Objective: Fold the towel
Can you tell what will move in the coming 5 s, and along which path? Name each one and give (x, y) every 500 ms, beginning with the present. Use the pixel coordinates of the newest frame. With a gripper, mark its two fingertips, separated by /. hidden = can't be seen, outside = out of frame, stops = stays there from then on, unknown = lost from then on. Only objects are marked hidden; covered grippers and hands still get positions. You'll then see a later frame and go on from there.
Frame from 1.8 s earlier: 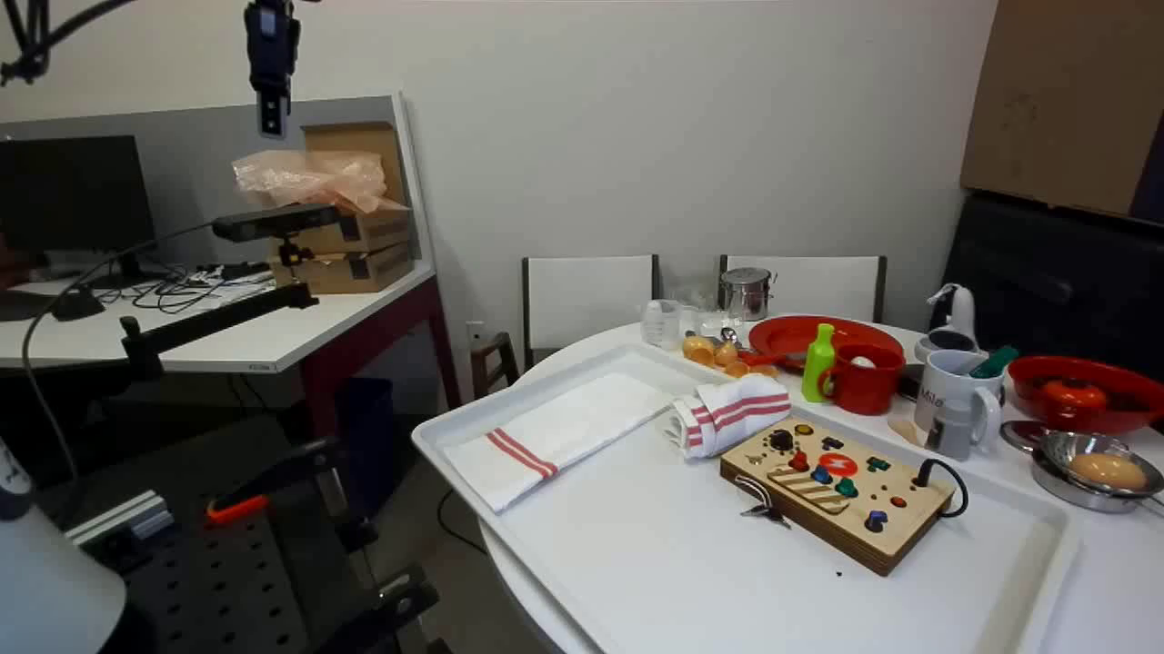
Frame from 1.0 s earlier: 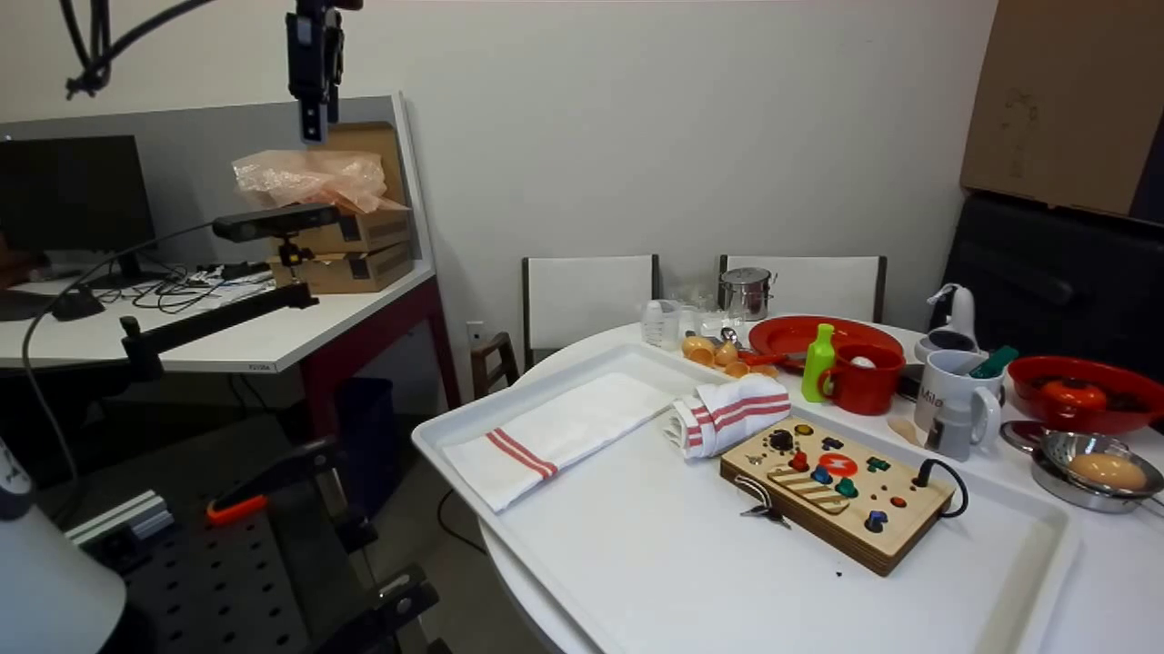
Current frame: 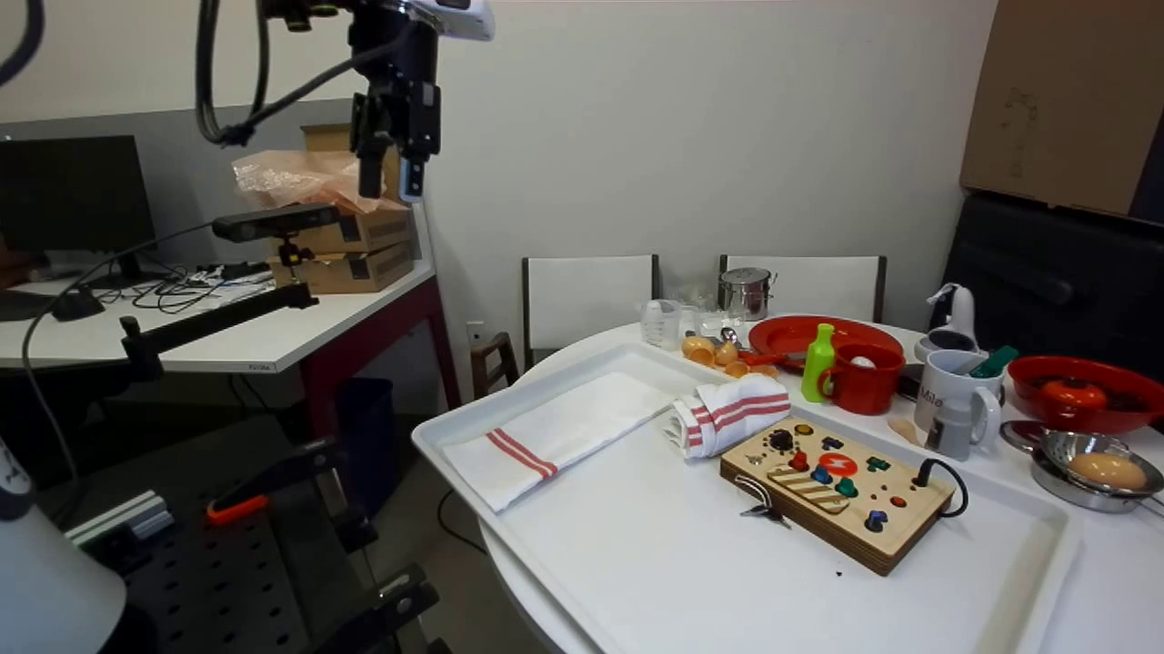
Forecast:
gripper: (413, 203)/(375, 200) (434, 215)/(395, 215) (457, 232)/(412, 227) (509, 249)/(457, 245) (530, 237)/(477, 229) (543, 234)/(489, 219) (555, 255)/(501, 241) (580, 325)/(534, 308) (599, 329)/(554, 312) (645, 343)/(594, 335) (651, 355)/(598, 348)

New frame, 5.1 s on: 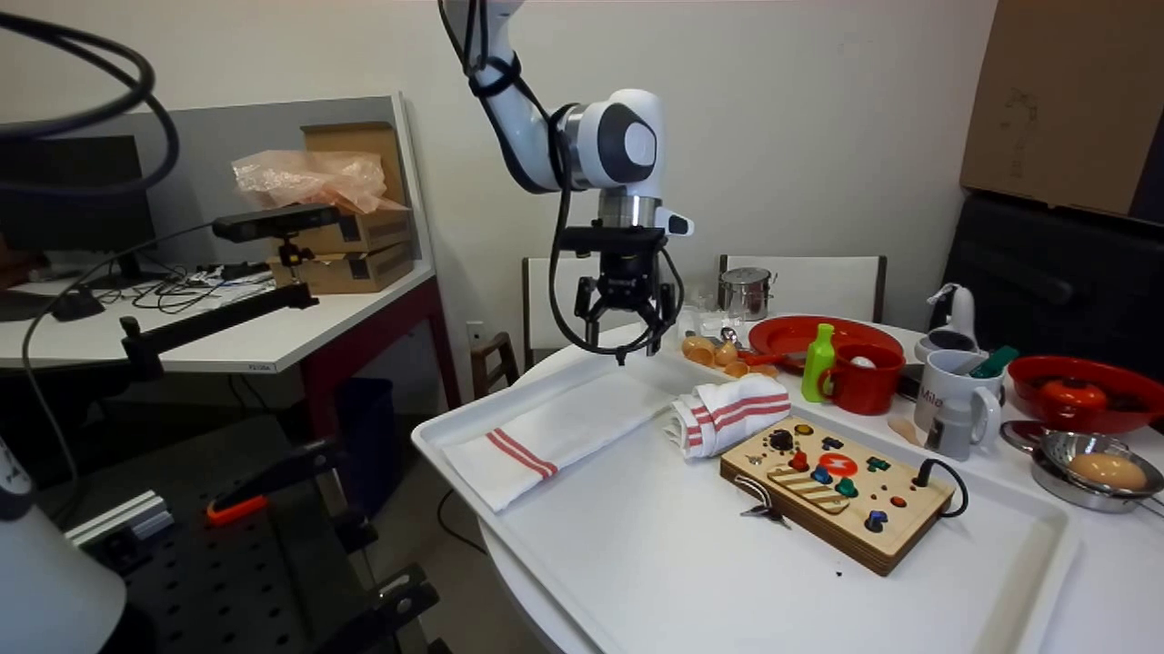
flat white towel with red stripes: (557, 434) (557, 434) (557, 434) (557, 434) (557, 434) (557, 434) (558, 434) (567, 427) (579, 418) stops
gripper: (651, 355)/(598, 348) (662, 346)/(605, 347) (634, 368)/(584, 373) (652, 370)/(605, 379) (659, 370)/(614, 380) (654, 381)/(620, 389) (646, 385)/(638, 387) (644, 384)/(643, 384) (659, 350)/(658, 350) (636, 356)/(635, 357) (623, 347)/(621, 347)

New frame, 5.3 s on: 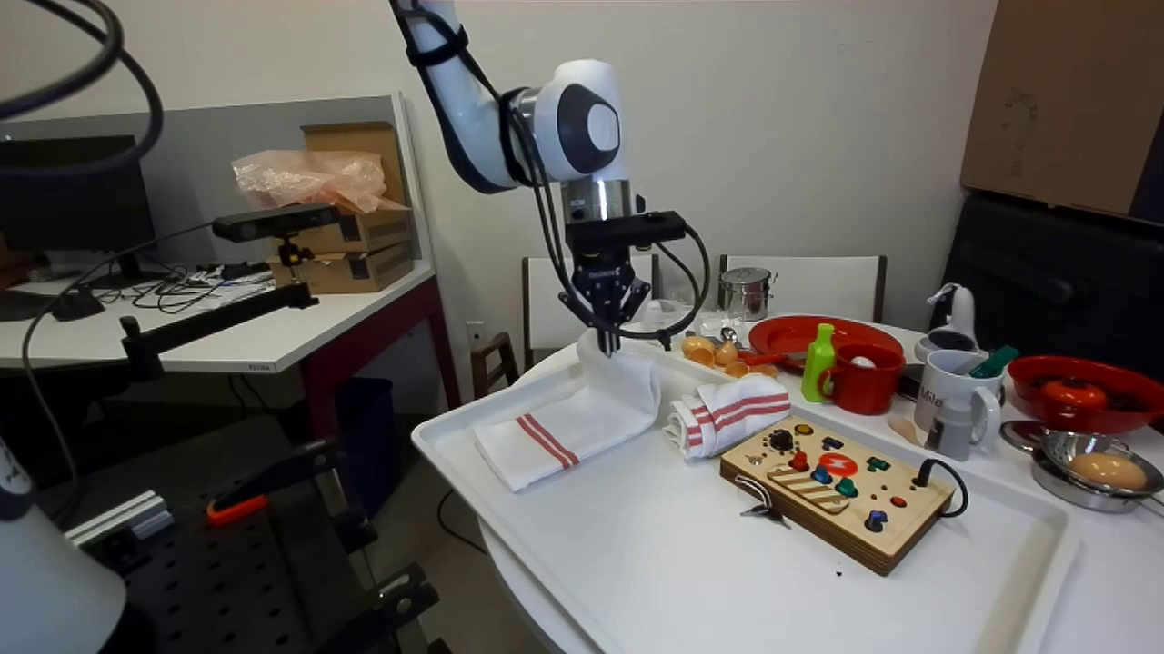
flat white towel with red stripes: (573, 416) (567, 426) (555, 438) (548, 444) stops
gripper: (613, 352)/(612, 352) (599, 376)/(598, 376) (571, 404)/(569, 405) (547, 415)/(545, 415) (518, 403)/(516, 403) (511, 406)/(509, 405) (501, 417)/(499, 416) (506, 421)/(488, 417) (525, 417)/(473, 408) (561, 392)/(499, 385) (586, 361)/(528, 357)

